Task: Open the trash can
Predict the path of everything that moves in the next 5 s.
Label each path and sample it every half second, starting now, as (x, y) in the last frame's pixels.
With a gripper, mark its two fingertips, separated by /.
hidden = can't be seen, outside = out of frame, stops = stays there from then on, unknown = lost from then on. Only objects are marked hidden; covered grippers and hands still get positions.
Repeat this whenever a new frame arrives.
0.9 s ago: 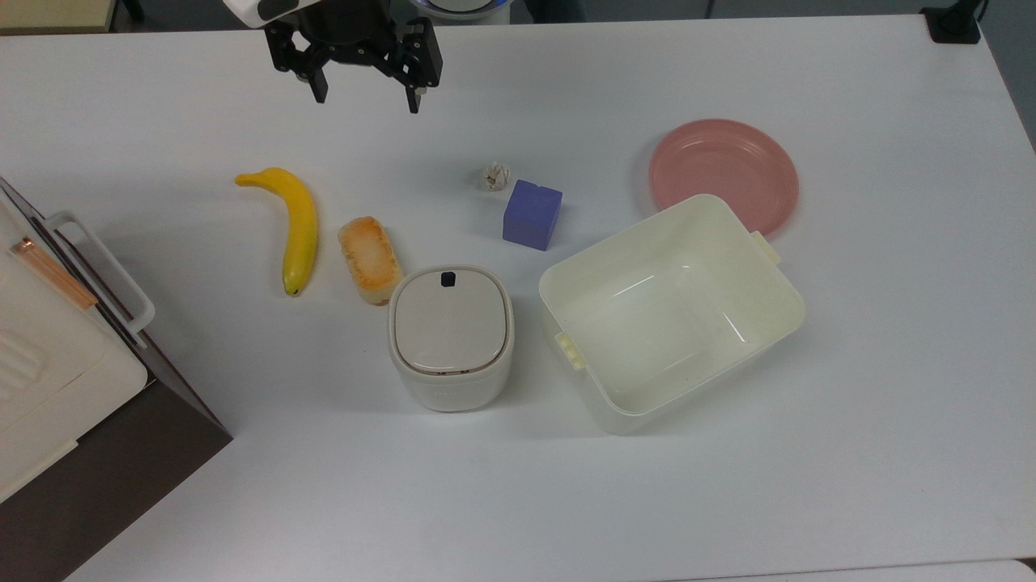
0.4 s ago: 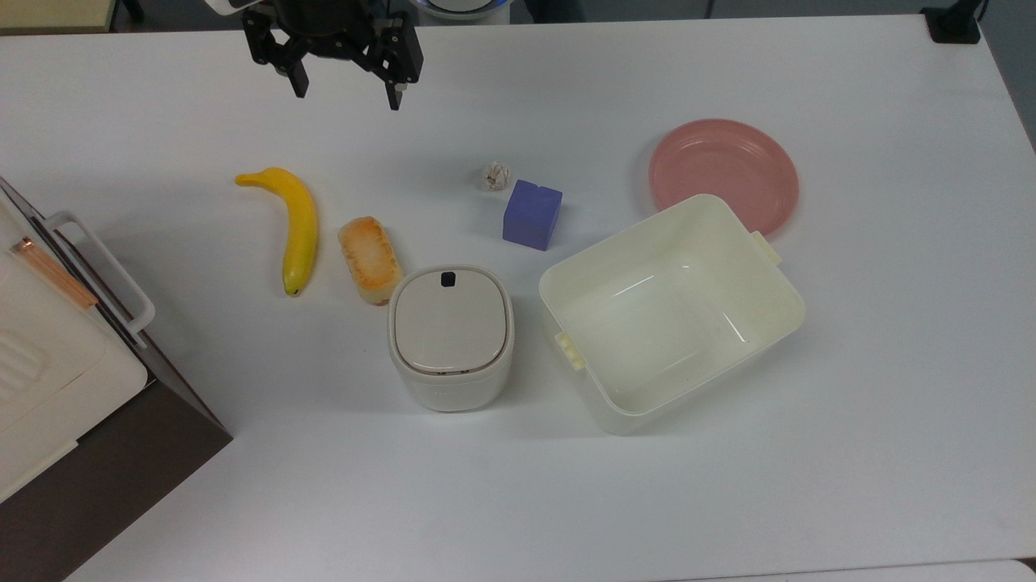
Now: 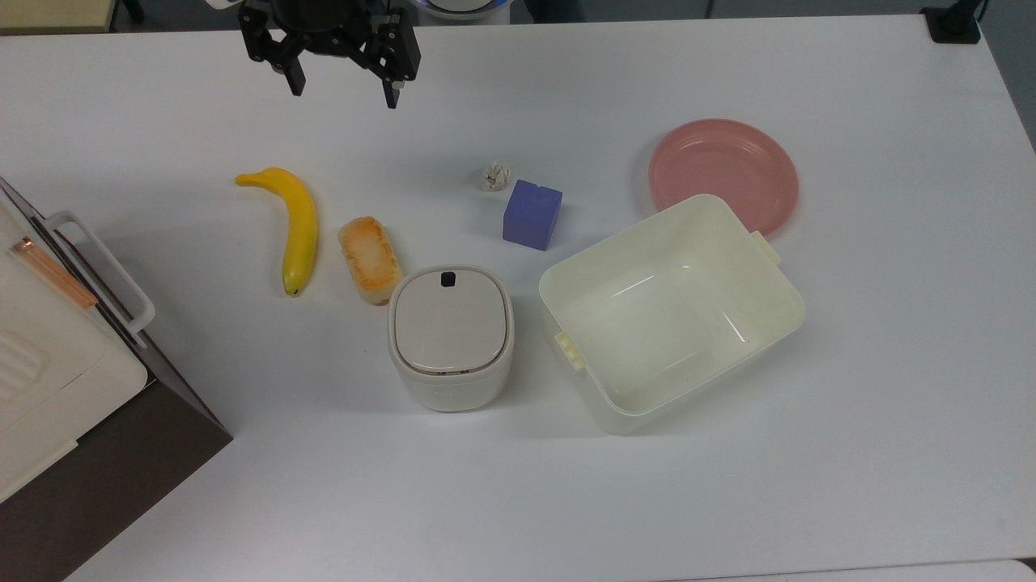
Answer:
black two-finger gripper: (296, 94)/(392, 107) (292, 94)/(386, 107) (288, 92)/(383, 107) (287, 92)/(382, 107) (289, 94)/(383, 109) (299, 110)/(382, 121) (358, 202)/(374, 204) (422, 271)/(430, 271) (476, 305)/(484, 305) (451, 285)/(459, 285) (420, 243)/(438, 241)

